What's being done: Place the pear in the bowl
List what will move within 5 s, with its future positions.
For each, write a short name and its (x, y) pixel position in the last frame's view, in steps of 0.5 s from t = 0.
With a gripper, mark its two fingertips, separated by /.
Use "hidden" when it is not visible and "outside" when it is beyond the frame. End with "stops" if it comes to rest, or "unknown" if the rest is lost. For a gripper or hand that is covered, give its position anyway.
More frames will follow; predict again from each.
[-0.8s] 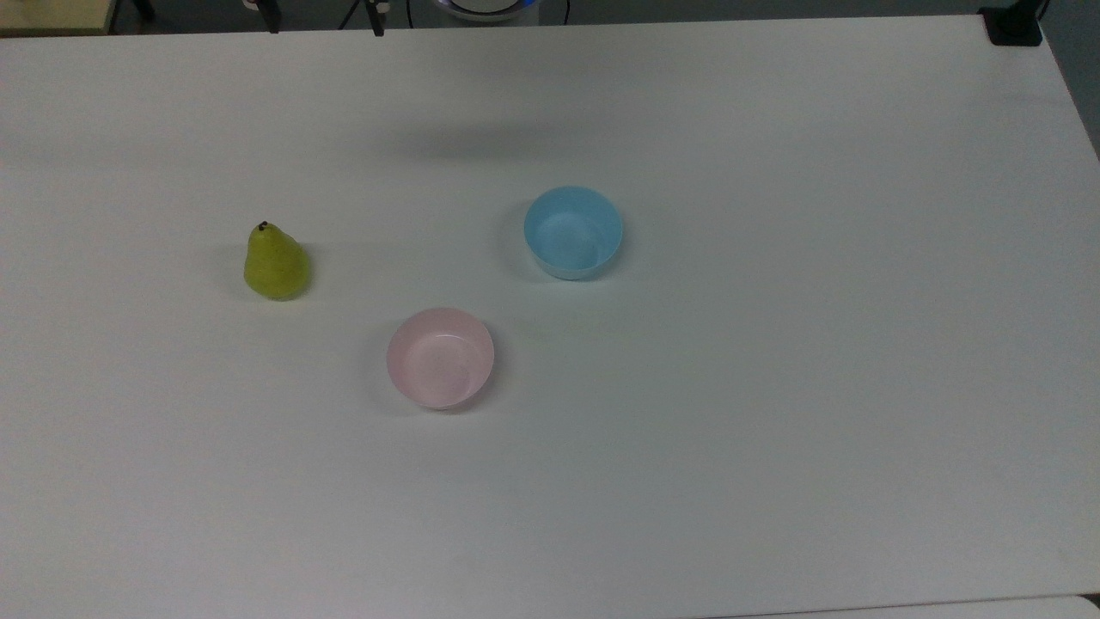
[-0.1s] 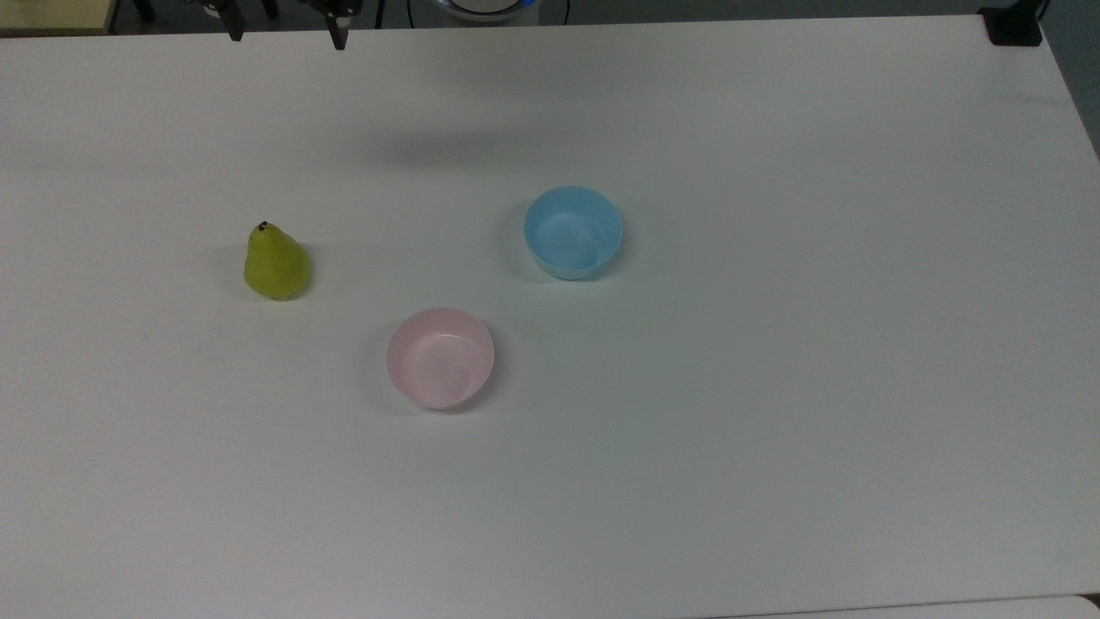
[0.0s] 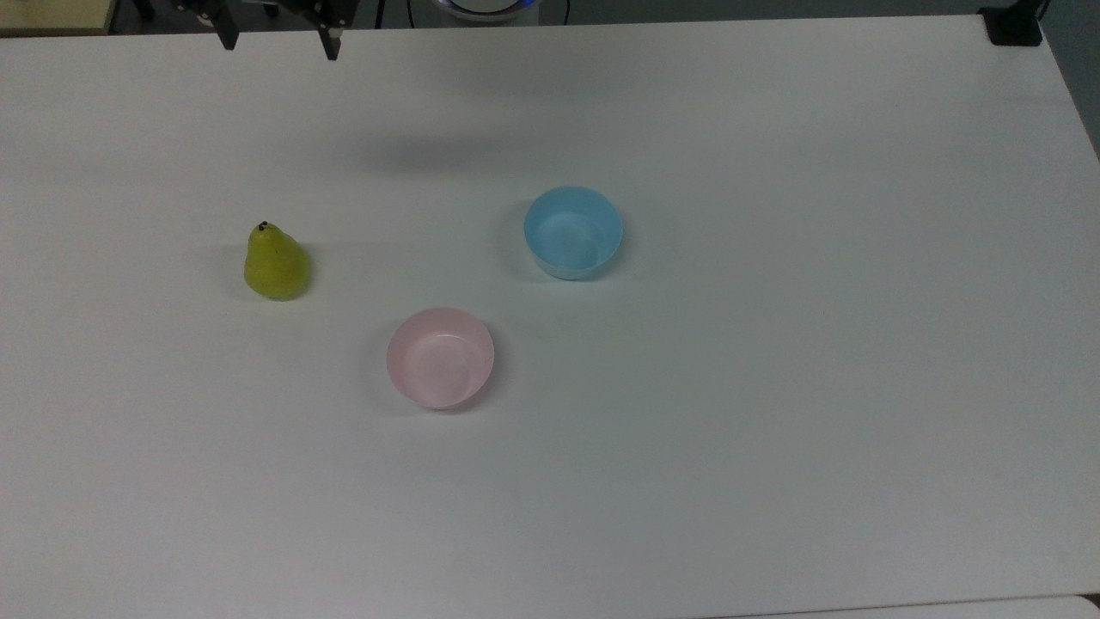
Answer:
green pear: (277, 263) (277, 263) (277, 263) (277, 263) (274, 249) (278, 237) (363, 279) (412, 338) (419, 363) stops
gripper: (237, 45)/(330, 54) (181, 149)/(270, 165) (209, 219)/(291, 225) (223, 249)/(298, 253) (241, 257)/(289, 259) (248, 229)/(300, 230) (346, 262)/(399, 266) (388, 333)/(437, 339) (388, 336)/(469, 344) (315, 183)/(406, 195) (299, 37)/(390, 42)

